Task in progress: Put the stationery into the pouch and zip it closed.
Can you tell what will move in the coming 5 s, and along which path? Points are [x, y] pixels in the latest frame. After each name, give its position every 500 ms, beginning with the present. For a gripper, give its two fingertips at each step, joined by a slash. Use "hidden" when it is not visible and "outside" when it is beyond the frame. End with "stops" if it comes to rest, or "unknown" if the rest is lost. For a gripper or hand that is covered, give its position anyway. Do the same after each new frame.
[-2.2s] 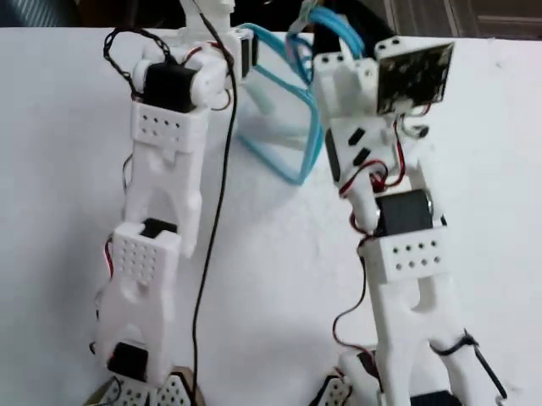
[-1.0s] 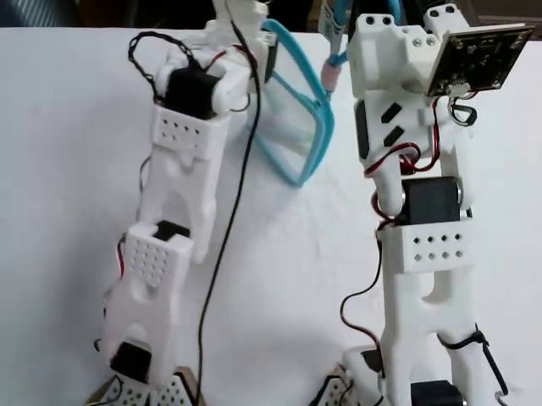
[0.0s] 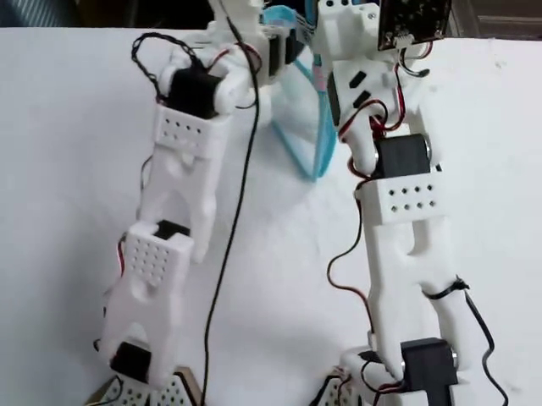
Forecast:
clear pouch with blue zipper: [299, 96] [275, 113] [307, 93] [294, 100] [281, 107] [274, 112] [272, 112] [258, 103] [227, 99] [201, 126] [196, 153]
left gripper: [286, 41]/[305, 46] [230, 25]/[267, 36] [182, 2]/[227, 5] [197, 44]/[241, 51] [213, 86]/[256, 96] [242, 122]/[285, 136] [284, 132]/[328, 149] [270, 123]/[297, 137] [228, 128]/[239, 136] [192, 166]/[200, 170] [173, 199]/[180, 202]

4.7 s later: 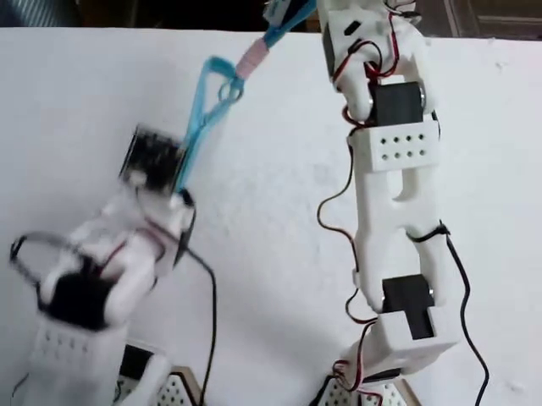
clear pouch with blue zipper: [193, 144] [198, 159] [188, 146] [189, 142] [207, 151] [240, 161] [237, 165] [197, 193] [193, 206] [187, 210] [193, 206]
left gripper: [179, 189]/[186, 191] [169, 206]/[176, 209] [161, 197]/[169, 200] [160, 191]/[177, 195] [168, 191]/[209, 196] [151, 178]/[197, 183] [144, 192]/[193, 201] [131, 207]/[182, 216] [114, 231]/[167, 238] [138, 212]/[191, 217] [152, 209]/[203, 213]
right gripper: outside outside outside outside outside outside outside [118, 10]/[128, 4] [91, 23]/[101, 16] [85, 26]/[95, 19] [104, 13]/[113, 6]

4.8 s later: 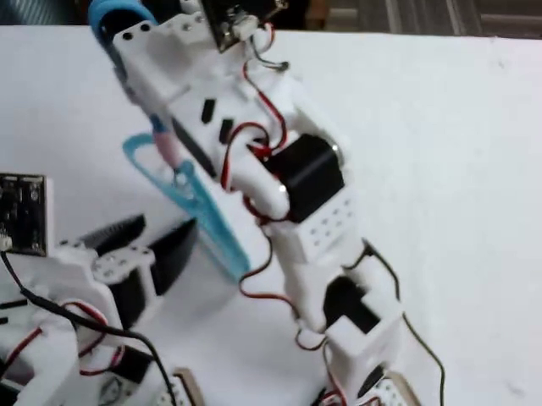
clear pouch with blue zipper: [191, 207] [196, 204] [195, 199] [176, 191] [176, 195] [182, 200] [238, 186] [328, 165] [320, 164] [330, 182] [336, 222]
left gripper: [144, 216]/[196, 218] [164, 199]/[213, 205] [175, 187]/[216, 194] [156, 193]/[167, 197] [149, 205]/[158, 208] [147, 218]/[156, 223] [150, 226]/[158, 230] [146, 228]/[153, 233] [142, 215]/[152, 219] [128, 200]/[137, 202] [115, 208]/[124, 210]
right gripper: [104, 13]/[113, 6] outside outside outside outside outside outside [385, 17]/[395, 17] [373, 72]/[382, 72] [402, 110]/[412, 112] [383, 237]/[406, 224]

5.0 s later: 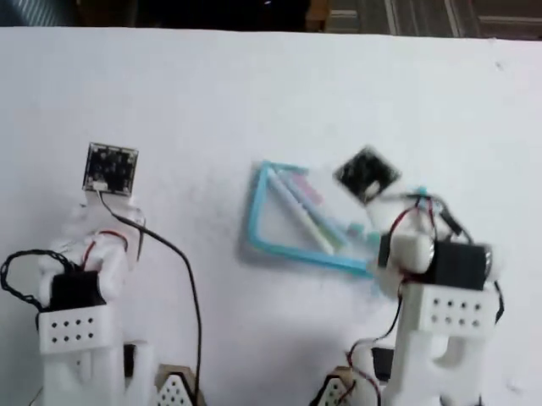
left gripper: [115, 208]/[124, 210] [109, 214]/[118, 214] [103, 220]/[113, 220] [110, 236]/[119, 236] [117, 254]/[126, 255] [119, 261]/[127, 261] stops
right gripper: [383, 237]/[406, 224] [358, 238]/[381, 227] [334, 244]/[352, 235] [321, 263]/[332, 257] [320, 279]/[329, 273] [321, 285]/[329, 279] stops

